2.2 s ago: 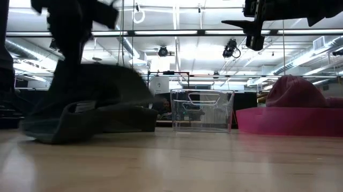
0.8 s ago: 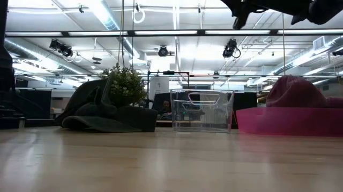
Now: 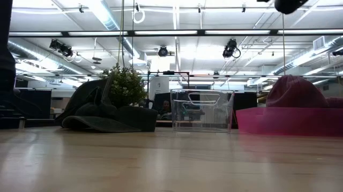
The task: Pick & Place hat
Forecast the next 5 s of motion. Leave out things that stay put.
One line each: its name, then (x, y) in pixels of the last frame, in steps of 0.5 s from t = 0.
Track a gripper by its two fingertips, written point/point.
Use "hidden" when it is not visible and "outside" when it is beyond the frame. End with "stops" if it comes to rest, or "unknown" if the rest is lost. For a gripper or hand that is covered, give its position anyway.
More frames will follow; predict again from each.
robot's right gripper: outside outside outside outside outside outside outside outside outside outside outside/(254, 0)

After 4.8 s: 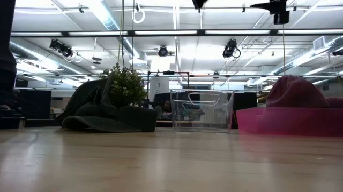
dark gray baseball cap: (200, 1) (200, 26) (199, 61) (193, 82) (189, 85) (186, 84) (187, 77) (185, 82) (184, 87) (184, 94) (183, 97)
clear plastic bin: (202, 111) (202, 111) (202, 111) (202, 111) (197, 111) (191, 110) stops
robot's left gripper: outside (173, 12)/(173, 12) (186, 51)/(186, 51) (183, 70)/(183, 70) (181, 79)/(182, 79) (180, 67)/(180, 67) (187, 55)/(186, 56) (186, 61)/(186, 61) (186, 64)/(185, 65) (182, 77)/(181, 78) (177, 82)/(177, 82)
robot's right gripper: outside/(251, 5) outside/(254, 0) outside/(247, 5) outside/(246, 4) outside/(244, 8) stops

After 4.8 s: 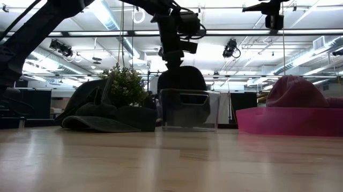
dark gray baseball cap: (183, 97) (184, 98) (184, 105) stops
robot's left gripper: (178, 81)/(178, 81) (175, 84)/(176, 84) (175, 97)/(175, 97) (176, 89)/(179, 89) (173, 62)/(172, 60) (147, 41)/(136, 36) (112, 63)/(98, 57) (117, 68)/(105, 68) (122, 64)/(111, 62) (118, 71)/(106, 68) (112, 84)/(99, 82)
robot's right gripper: outside/(243, 10) outside/(243, 10) outside/(243, 11) outside/(243, 10) outside/(244, 11) outside/(245, 10) outside/(244, 10) (239, 8)/(239, 19) (236, 5)/(236, 16) stops

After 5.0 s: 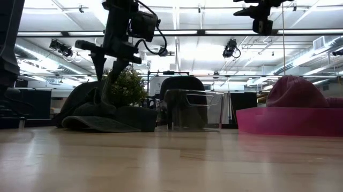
black baseball cap: (87, 102) (84, 100) (110, 81) (159, 28) (190, 6) (205, 1) (208, 0) (208, 0) (217, 11) hidden hidden
robot's left gripper: (112, 84)/(99, 82) (101, 83)/(98, 82) (115, 56)/(115, 56) outside outside outside outside outside outside outside outside
robot's right gripper: (235, 3)/(235, 15) (234, 1)/(234, 13) (234, 1)/(234, 13) outside outside outside outside outside outside outside outside

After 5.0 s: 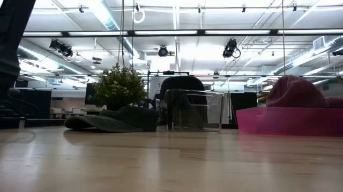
dark gray baseball cap: (183, 103) (183, 103) (183, 103) (183, 103) (183, 103) (183, 103) (183, 103) (183, 103) (182, 103) (177, 103) (174, 102)
black baseball cap: hidden hidden hidden hidden hidden hidden hidden (207, 23) (198, 60) (187, 80) (178, 97)
clear plastic bin: (191, 110) (191, 110) (191, 110) (191, 110) (191, 110) (191, 110) (191, 110) (191, 110) (189, 110) (185, 110) (182, 110)
robot's left gripper: outside outside outside outside outside outside outside (190, 4)/(189, 4) (181, 47)/(181, 47) (178, 64)/(178, 64) (174, 78)/(174, 78)

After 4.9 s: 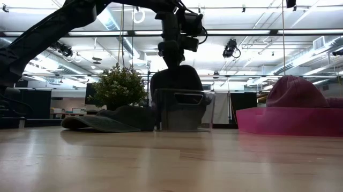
dark gray baseball cap: (174, 102) (173, 102) (172, 102) (170, 102) (166, 102) (164, 102) stops
black baseball cap: (178, 97) (177, 97) (175, 98) (173, 100) (173, 104) (169, 104) stops
olive green flat cap: (109, 119) (106, 119) (102, 119) (100, 119) stops
clear plastic bin: (182, 110) (180, 110) (178, 110) (175, 110) (172, 110) (169, 110) stops
small potted plant: (119, 93) (119, 93) (119, 93) (118, 93) (114, 93) (111, 93) stops
robot's left gripper: (175, 78)/(174, 78) (166, 78)/(166, 78) (166, 78)/(166, 78) (172, 83)/(172, 83) (173, 93)/(173, 93) (166, 89)/(167, 90) (169, 88)/(169, 91) (165, 82)/(165, 86) (162, 69)/(162, 73) (167, 43)/(165, 41) (165, 13)/(158, 6)

